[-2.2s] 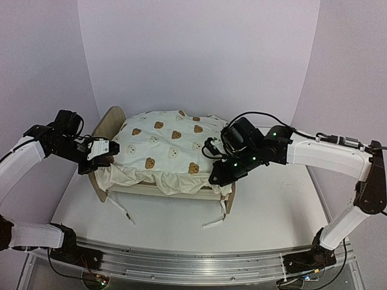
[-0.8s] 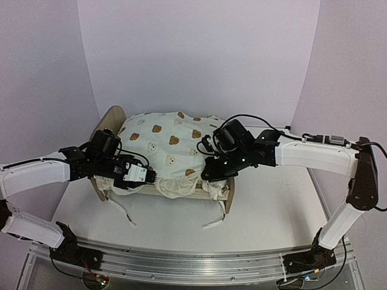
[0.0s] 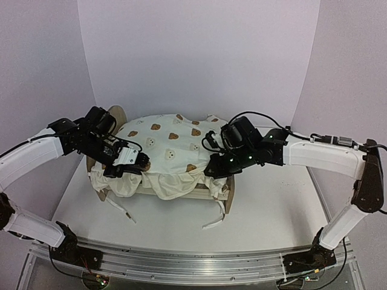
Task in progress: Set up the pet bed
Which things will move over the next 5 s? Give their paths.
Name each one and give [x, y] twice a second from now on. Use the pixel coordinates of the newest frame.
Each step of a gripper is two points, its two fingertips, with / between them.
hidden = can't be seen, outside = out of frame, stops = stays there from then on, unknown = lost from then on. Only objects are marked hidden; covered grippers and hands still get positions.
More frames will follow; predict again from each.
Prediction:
bear-print ruffled cushion: [163, 155] [164, 157] [165, 158] [166, 158] [169, 156] stops
wooden pet bed frame: [161, 163] [161, 163] [161, 163] [162, 162] [165, 159] [167, 157] [167, 156] stops
robot's left gripper: [141, 173]/[141, 173] [141, 175]/[136, 193] [146, 165]/[143, 184] [149, 165]/[144, 184] [175, 175]/[169, 193] [194, 170]/[190, 186] [196, 169]/[194, 183] [196, 178]/[195, 183] [195, 178]/[196, 181] [197, 178]/[197, 181] [198, 177]/[198, 179]
robot's right gripper: [206, 173]/[206, 173] [197, 182]/[205, 182] [221, 159]/[235, 159] [230, 168]/[239, 169] [230, 155]/[234, 155] [225, 140]/[233, 141] [241, 144]/[252, 145] [247, 177]/[254, 178] [228, 200]/[239, 200] [220, 197]/[234, 198] [228, 202]/[228, 202]

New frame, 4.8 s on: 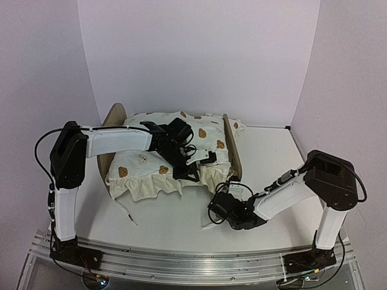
robot's left gripper: [198, 177]/[198, 180] [197, 177]/[198, 179] [200, 158]/[196, 177] [206, 201]/[199, 219] [222, 209]/[219, 221] [223, 210]/[223, 210] [220, 210]/[220, 210] [211, 206]/[211, 206] [212, 197]/[212, 198] [212, 198]/[212, 198] [216, 216]/[216, 216]
robot's right gripper: [223, 201]/[230, 201] [224, 209]/[224, 209] [217, 206]/[217, 206] [216, 210]/[216, 210] [219, 211]/[219, 211] [221, 209]/[221, 209] [234, 212]/[243, 216] [224, 231]/[237, 227] [227, 223]/[227, 223] [244, 142]/[244, 142] [234, 117]/[234, 117]

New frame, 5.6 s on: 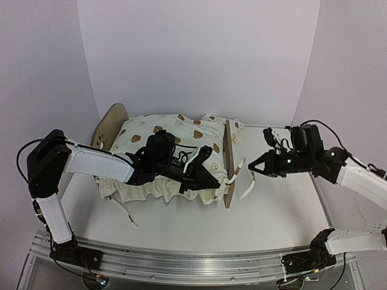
robot's left gripper: [220, 185]/[219, 185] [220, 186]/[220, 186] [219, 188]/[219, 188] [219, 190]/[219, 190] [219, 191]/[219, 192] [219, 191]/[219, 191] [221, 186]/[220, 197] [227, 216]/[216, 234] [238, 240]/[223, 254] [229, 251]/[229, 251] [222, 215]/[222, 215]
robot's right gripper: [249, 168]/[249, 168] [224, 233]/[224, 233] [216, 218]/[227, 218] [221, 193]/[228, 190] [217, 186]/[220, 184] [218, 185]/[218, 185] [222, 184]/[222, 184] [231, 183]/[231, 183] [232, 192]/[232, 192] [233, 194]/[233, 194] [236, 211]/[236, 211]

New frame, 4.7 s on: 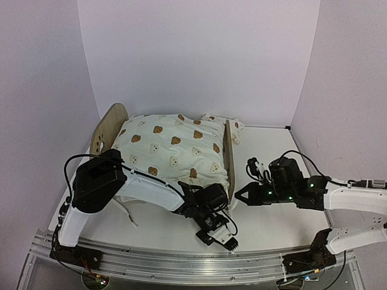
robot's left gripper: [227, 247]/[227, 247] [217, 203]/[217, 203] [211, 208]/[211, 208] [211, 204]/[211, 204] [211, 203]/[211, 203] [212, 205]/[212, 205] [216, 204]/[216, 204] [217, 202]/[217, 202] [221, 202]/[221, 202] stops
robot's right gripper: [236, 195]/[236, 195] [233, 233]/[233, 233] [229, 207]/[237, 206] [224, 198]/[229, 197] [218, 199]/[224, 197] [221, 198]/[221, 198] [225, 206]/[225, 206] [224, 206]/[224, 206] [224, 205]/[233, 202] [239, 200]/[248, 204] [230, 196]/[234, 200]

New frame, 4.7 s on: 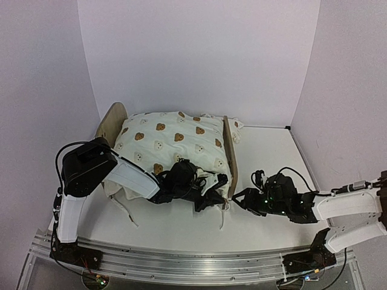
robot's left gripper: [223, 200]/[223, 201] [224, 199]/[224, 200] [223, 197]/[224, 207] [222, 215]/[225, 227] [223, 216]/[227, 222] [217, 220]/[218, 221] [203, 228]/[203, 228] [206, 224]/[206, 224] [208, 226]/[208, 226] [219, 227]/[219, 227] [214, 221]/[213, 235]
robot's right gripper: [233, 198]/[240, 202] [228, 194]/[232, 197] [231, 193]/[231, 193] [231, 194]/[231, 194] [234, 194]/[234, 194] [232, 172]/[232, 172] [241, 129]/[241, 129] [243, 123]/[243, 123] [241, 140]/[241, 140] [256, 223]/[256, 223] [247, 193]/[259, 200]

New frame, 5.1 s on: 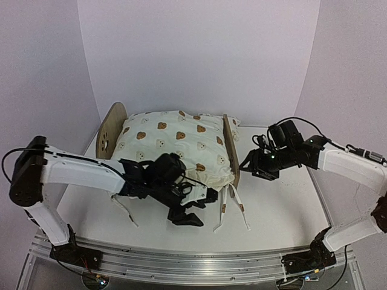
robot's left gripper: [203, 208]/[202, 225] [145, 165]/[150, 184] [113, 159]/[121, 170] [109, 169]/[114, 182] [112, 164]/[114, 172] [119, 160]/[120, 166] [120, 149]/[121, 164] [121, 167]/[118, 181] [121, 162]/[120, 177] [125, 163]/[123, 178] [127, 169]/[127, 179]
robot's right gripper: [240, 169]/[252, 174] [217, 143]/[234, 148] [208, 154]/[221, 156] [211, 140]/[225, 141] [202, 132]/[217, 132] [195, 151]/[211, 149] [180, 164]/[195, 160] [168, 173]/[182, 167] [163, 174]/[178, 169] [165, 176]/[179, 171] [163, 190]/[176, 182]

